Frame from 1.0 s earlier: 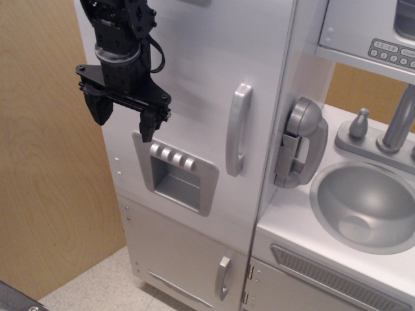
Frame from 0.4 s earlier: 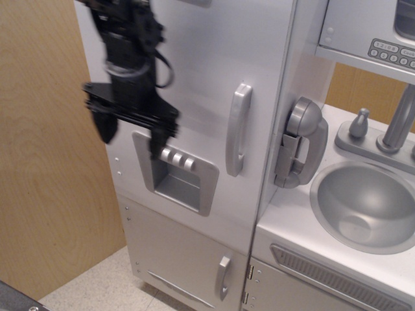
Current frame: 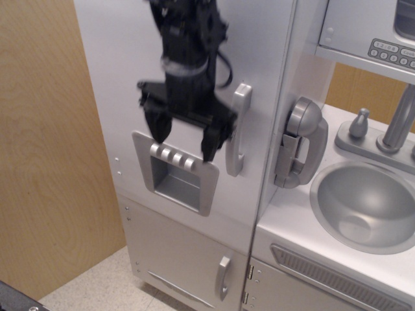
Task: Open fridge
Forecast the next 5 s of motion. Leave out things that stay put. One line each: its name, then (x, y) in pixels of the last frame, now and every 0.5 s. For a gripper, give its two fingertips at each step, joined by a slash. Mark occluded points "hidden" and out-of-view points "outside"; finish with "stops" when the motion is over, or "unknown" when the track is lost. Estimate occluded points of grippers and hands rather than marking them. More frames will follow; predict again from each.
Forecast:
silver fridge door with ice dispenser: (188, 110) (188, 110) (188, 110) (185, 112) (171, 119) (164, 121) (164, 121) (164, 121) (164, 121) (157, 121) (120, 127)
black robot gripper: (160, 143)/(207, 161) (200, 129)/(249, 145) (214, 141)/(248, 153) (209, 159)/(224, 165) (169, 182)/(182, 190) (139, 182)/(163, 193) (197, 207)/(241, 236) (252, 218)/(303, 251) (289, 203)/(339, 233) (234, 184)/(283, 210) (168, 181)/(214, 207)

